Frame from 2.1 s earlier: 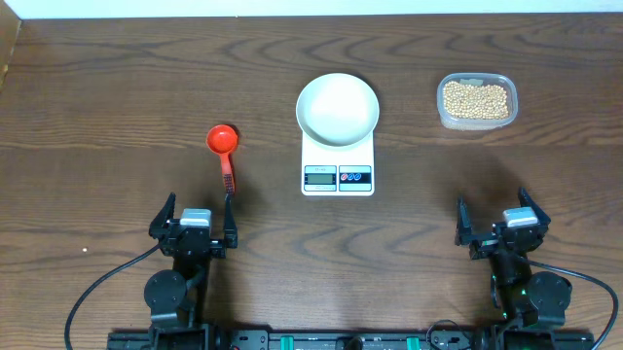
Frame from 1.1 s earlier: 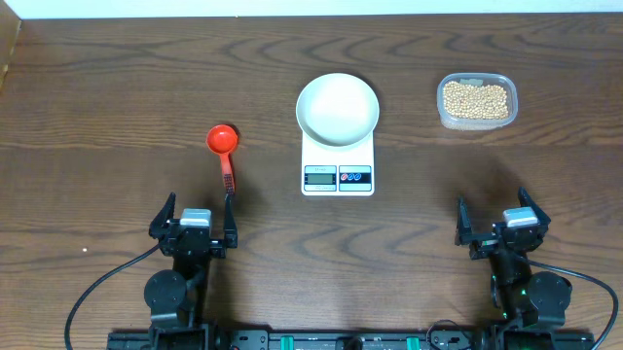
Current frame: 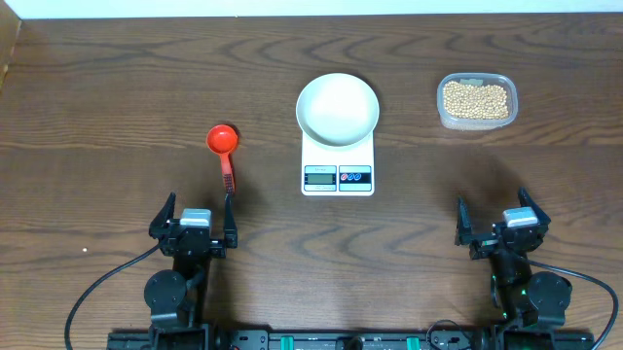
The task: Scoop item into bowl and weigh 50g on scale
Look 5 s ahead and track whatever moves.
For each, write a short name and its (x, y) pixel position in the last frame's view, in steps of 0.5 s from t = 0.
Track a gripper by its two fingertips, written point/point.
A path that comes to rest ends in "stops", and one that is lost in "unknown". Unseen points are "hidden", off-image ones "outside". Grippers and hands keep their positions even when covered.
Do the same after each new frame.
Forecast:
robot's left gripper: (176, 195)/(226, 199) (180, 198)/(228, 202) (188, 206)/(234, 211) (191, 210)/(235, 215) (191, 210)/(235, 215) (191, 209)/(235, 214) (192, 211)/(236, 215) (180, 171)/(227, 174) (184, 131)/(227, 130) (185, 134)/(224, 130) (192, 141)/(220, 137)

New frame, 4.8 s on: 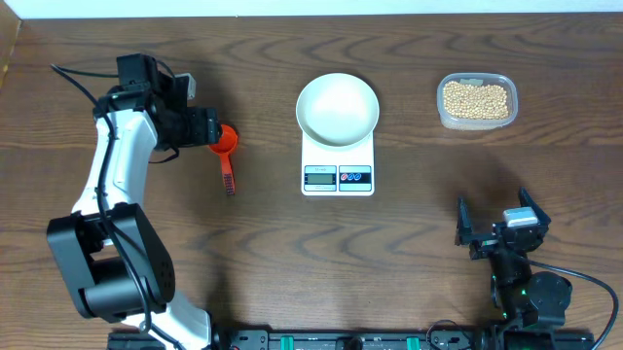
red measuring scoop: (224, 152) (224, 152) (224, 152) (225, 128) (257, 76) (319, 66) (360, 57) (353, 40) (348, 49) (353, 73) (357, 77)
robot's left gripper: (185, 135)/(219, 131) (200, 147)/(221, 144) (206, 143)/(217, 141) (209, 129)/(210, 129) (231, 66)/(231, 65) (312, 69)/(313, 68) (346, 49)/(347, 48) (334, 42)/(334, 40) (329, 63)/(330, 61) (335, 84)/(335, 83) (337, 86)/(338, 84)
robot's right gripper: (461, 199)/(516, 190) (461, 199)/(516, 190) (461, 199)/(516, 190) (461, 199)/(516, 190) (461, 199)/(516, 190) (453, 197)/(511, 179) (434, 186)/(484, 147) (423, 95)/(455, 62) (417, 74)/(443, 50) (377, 85)/(390, 78) (373, 92)/(381, 89)

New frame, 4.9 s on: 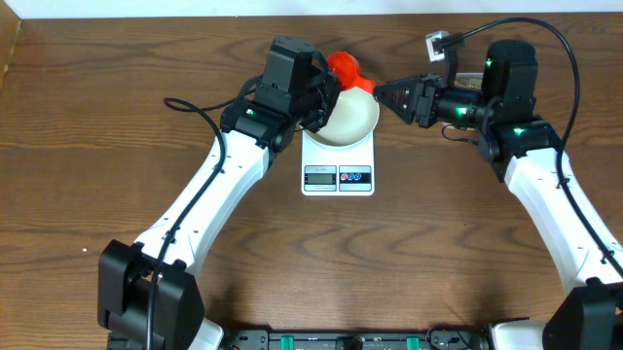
red measuring scoop: (357, 77) (358, 78) (359, 79) (377, 74) (436, 61) (480, 69) (494, 83) (497, 85) (499, 86) stops
robot's left gripper: (337, 85)/(338, 84) (340, 87)/(341, 85) (341, 90)/(342, 88) (330, 115)/(345, 82) (272, 104)/(293, 76) (252, 92)/(282, 79) (266, 136)/(294, 131) (302, 190)/(317, 191) (327, 184)/(331, 185) (337, 183)/(338, 184) (342, 179)/(343, 179)
robot's right gripper: (375, 91)/(384, 88) (373, 93)/(376, 92) (375, 93)/(375, 93) (382, 88)/(382, 88) (459, 70)/(459, 70) (497, 85)/(497, 85) (508, 98)/(508, 98) (511, 99)/(511, 99) stops

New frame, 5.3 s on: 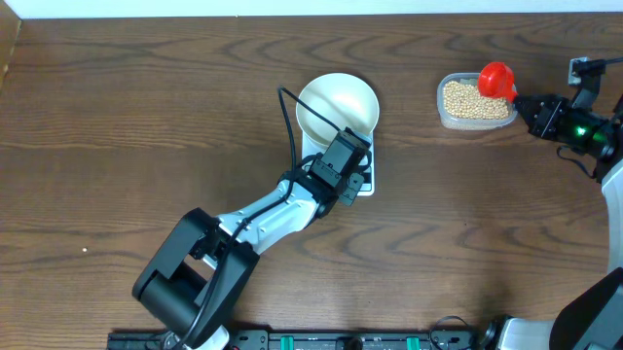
red measuring scoop: (503, 87) (504, 87) (504, 87) (504, 87) (504, 87) (505, 87) (509, 87) (515, 87) (517, 87) stops
robot's left gripper: (344, 170)/(345, 171) (343, 171)/(344, 172) (343, 172)/(344, 173) (344, 172)/(345, 172) (343, 174)/(345, 175) (339, 178)/(340, 179) (317, 139)/(319, 140) (274, 130)/(276, 131) (282, 166)/(284, 167) (271, 165)/(306, 177) (268, 164)/(310, 179)
robot's right gripper: (516, 100)/(516, 100) (516, 100)/(516, 100) (517, 100)/(517, 100) (517, 100)/(517, 100) (517, 100)/(517, 100) (517, 100)/(517, 100) (519, 100)/(519, 100) (526, 98)/(526, 98) stops

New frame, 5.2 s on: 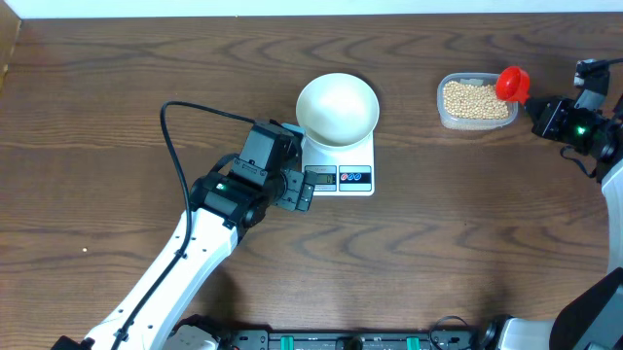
red measuring scoop: (519, 90) (517, 93) (516, 95) (513, 83) (518, 68) (498, 102) (499, 102) (495, 102) (486, 103) (486, 104) (493, 101)
robot's right gripper: (528, 102)/(528, 102) (526, 105)/(526, 105) (526, 107)/(526, 107) (520, 104)/(520, 104) (522, 78)/(522, 78) (505, 107)/(505, 107) (512, 101)/(512, 101) (501, 107)/(501, 107) (482, 109)/(482, 109) (495, 111)/(495, 111) (506, 105)/(506, 105)

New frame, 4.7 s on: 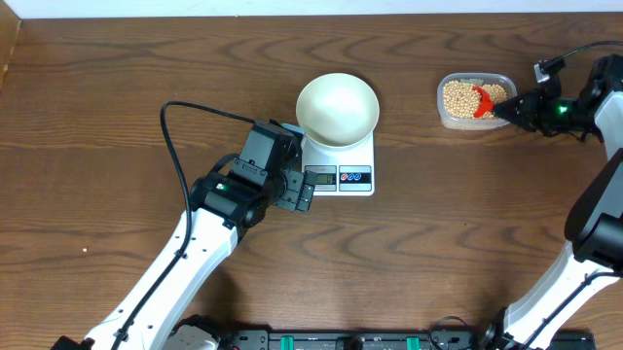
red measuring scoop: (486, 104) (497, 98) (496, 89) (484, 79) (438, 73) (389, 79) (360, 93) (348, 102) (344, 96) (349, 90) (415, 73)
robot's right gripper: (494, 110)/(494, 110) (516, 107)/(516, 107) (517, 101)/(517, 101) (515, 90)/(515, 90) (459, 81)/(459, 81) (396, 86)/(396, 86) (363, 101)/(363, 101) (359, 106)/(359, 106) (351, 107)/(351, 107) (353, 93)/(353, 93) (402, 68)/(402, 68)

